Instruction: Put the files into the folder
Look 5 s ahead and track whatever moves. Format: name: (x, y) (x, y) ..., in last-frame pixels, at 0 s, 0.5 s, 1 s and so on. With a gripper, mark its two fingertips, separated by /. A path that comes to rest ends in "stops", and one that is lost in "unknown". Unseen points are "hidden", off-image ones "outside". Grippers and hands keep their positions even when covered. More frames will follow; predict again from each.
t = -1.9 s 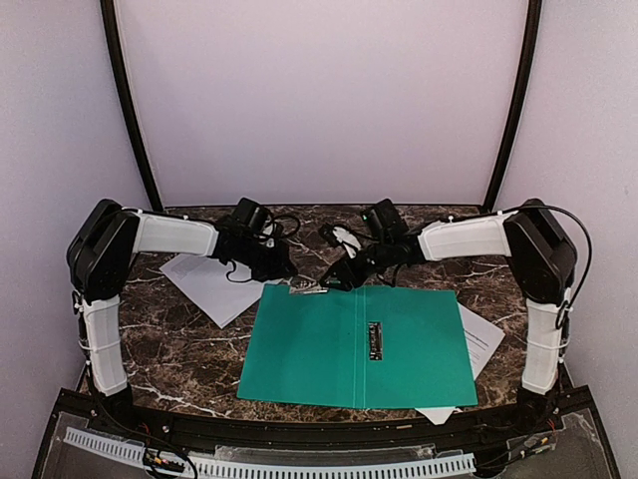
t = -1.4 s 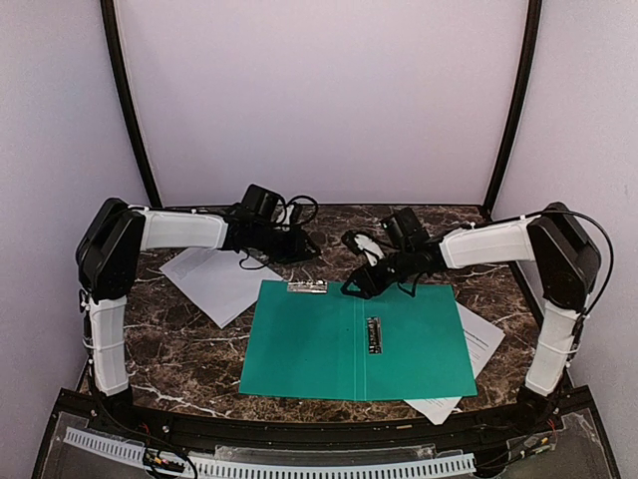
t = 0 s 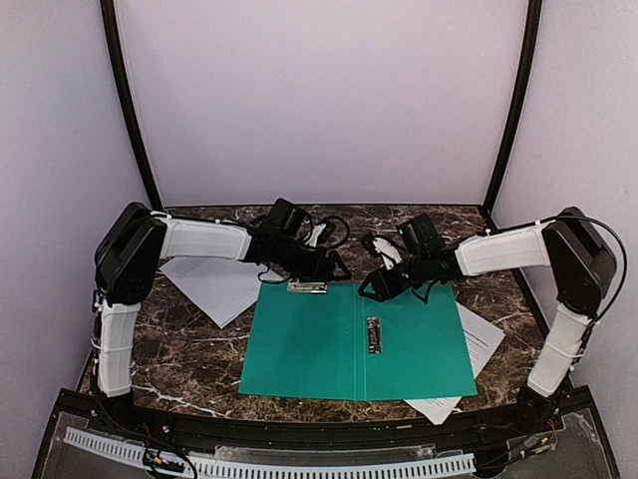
robot's left gripper: (330, 278)/(349, 276) (296, 253)/(322, 258) (208, 282)/(243, 278) (184, 306)/(217, 294) (203, 310)/(224, 292) (200, 317)/(218, 296) (196, 327)/(212, 304) (206, 324)/(215, 304) (200, 321)/(208, 305) (198, 326)/(208, 308) (204, 322)/(211, 304)
robot's right gripper: (360, 292)/(373, 285) (349, 285)/(367, 275) (273, 262)/(295, 253) (259, 273)/(282, 269) (257, 275)/(277, 274) (259, 278)/(277, 278) (257, 280)/(276, 280) (255, 283)/(273, 283) stops

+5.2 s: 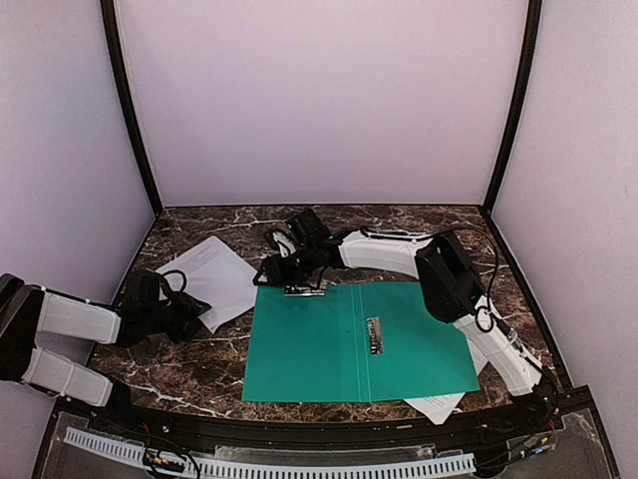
white printed paper sheets: (213, 282) (212, 279) (211, 277) (207, 273) (211, 255) (249, 247) (274, 313) (281, 335) (282, 345) (296, 347) (299, 343)
robot's left gripper: (203, 322)/(210, 306) (205, 315)/(209, 306) (206, 308)/(208, 304) (203, 294)/(203, 293) (204, 239)/(204, 239) (254, 211)/(255, 210) (246, 322)/(247, 322) (227, 374)/(227, 373) (239, 365)/(240, 365) (255, 365)/(256, 365) (256, 365)/(256, 364)
robot's right gripper: (255, 284)/(271, 284) (255, 284)/(271, 284) (255, 284)/(271, 284) (258, 283)/(279, 282) (281, 244)/(304, 243) (328, 236)/(352, 236) (352, 240)/(378, 240) (350, 263)/(376, 261) (346, 264)/(373, 262) stops

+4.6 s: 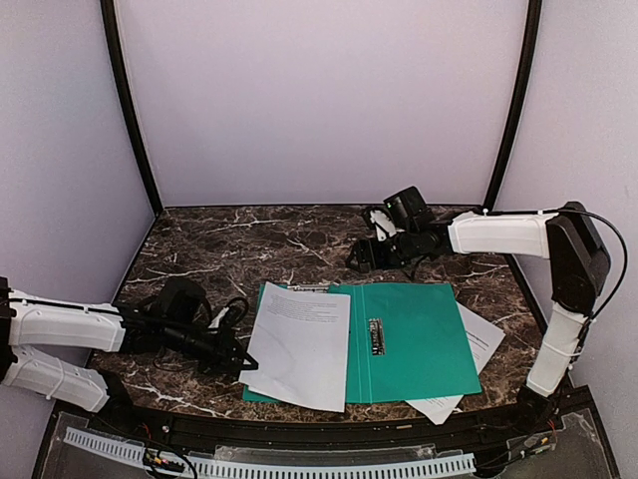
white printed paper sheets: (298, 347) (299, 342) (300, 338) (301, 334) (298, 341) stops
robot's left gripper: (256, 366)/(257, 366) (256, 366)/(257, 365) (261, 357)/(261, 356) (260, 355)/(260, 355) (254, 365)/(258, 362) (251, 361)/(264, 358) (244, 352)/(263, 352) (249, 330)/(271, 333) (255, 333)/(276, 336) (260, 336)/(280, 339) (258, 317)/(279, 319)
robot's right gripper: (346, 265)/(372, 262) (345, 266)/(371, 262) (344, 267)/(370, 263) (342, 268)/(368, 264) (331, 286)/(357, 280) (325, 322)/(352, 315) stops

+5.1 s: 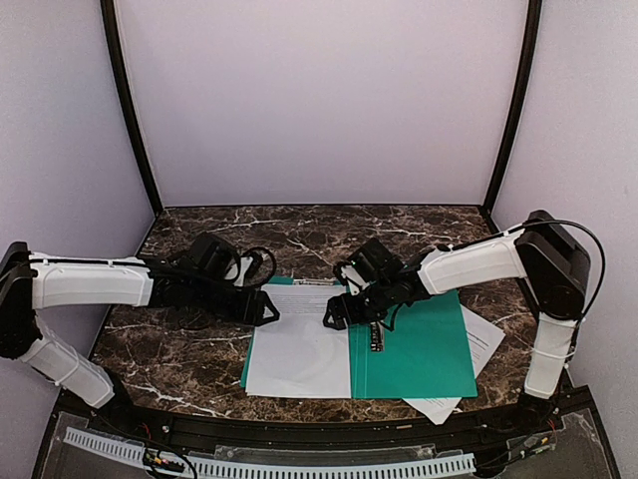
green folder with metal clips: (360, 338) (360, 338) (360, 338) (362, 338) (364, 337) (367, 336) (369, 335) stops
white printed paper sheets: (300, 341) (300, 341) (300, 341) (302, 341) (305, 341) (307, 341) (310, 340) (311, 340) (311, 340) (312, 337) (314, 332)
robot's left gripper: (256, 315)/(278, 317) (242, 344)/(265, 345) (248, 347)/(270, 348) (249, 348)/(271, 349) (257, 344)/(277, 344) (261, 341)/(282, 341) (263, 339)/(284, 339) (260, 326)/(283, 327) (240, 314)/(267, 317) (231, 311)/(259, 313) (229, 321)/(256, 323)
robot's right gripper: (324, 324)/(352, 318) (322, 323)/(349, 317) (322, 323)/(348, 317) (321, 323)/(348, 318) (321, 323)/(348, 318) (323, 322)/(350, 317) (328, 324)/(357, 313) (303, 397)/(321, 361) (284, 401)/(298, 363) (285, 391)/(301, 355) (288, 387)/(307, 352)

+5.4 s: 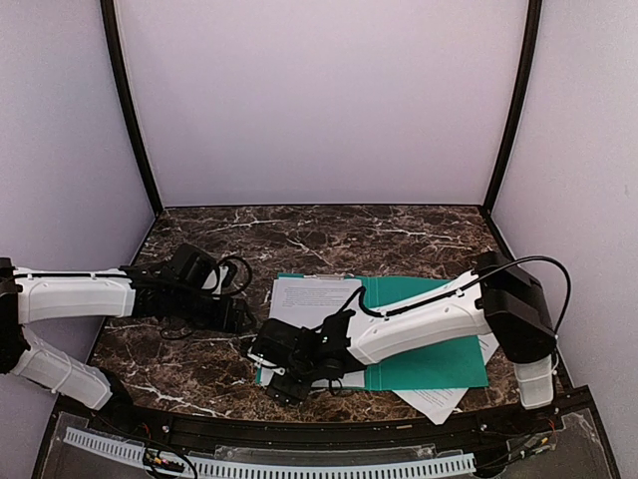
robot's left gripper: (228, 321)/(255, 322) (223, 318)/(251, 319) (224, 321)/(252, 322) (235, 318)/(261, 319) (273, 306)/(293, 304) (305, 305)/(323, 299) (304, 316)/(323, 308) stops
robot's right gripper: (276, 393)/(292, 356) (273, 380)/(292, 347) (270, 391)/(290, 354) (295, 335)/(326, 308) (336, 263)/(370, 258) (337, 262)/(365, 265) (331, 262)/(358, 267) (331, 265)/(358, 271) (331, 269)/(358, 275) (329, 268)/(354, 274) (325, 263)/(350, 269)

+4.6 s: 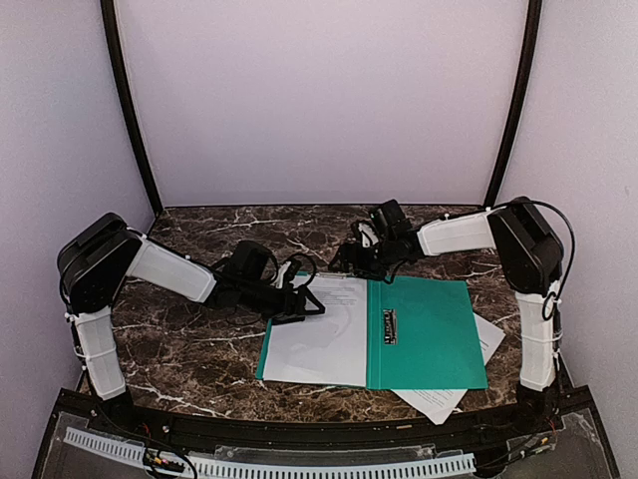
robot's left gripper: (304, 318)/(323, 311) (304, 318)/(323, 311) (305, 317)/(324, 310) (305, 317)/(324, 310) (305, 317)/(324, 310) (301, 278)/(323, 280) (307, 247)/(326, 253) (314, 251)/(326, 256) (315, 255)/(323, 258) (317, 256)/(321, 257) (311, 265)/(312, 265)
robot's right gripper: (329, 268)/(354, 274) (322, 261)/(347, 267) (304, 261)/(328, 266) (330, 284)/(352, 287) (331, 300)/(353, 303) stops

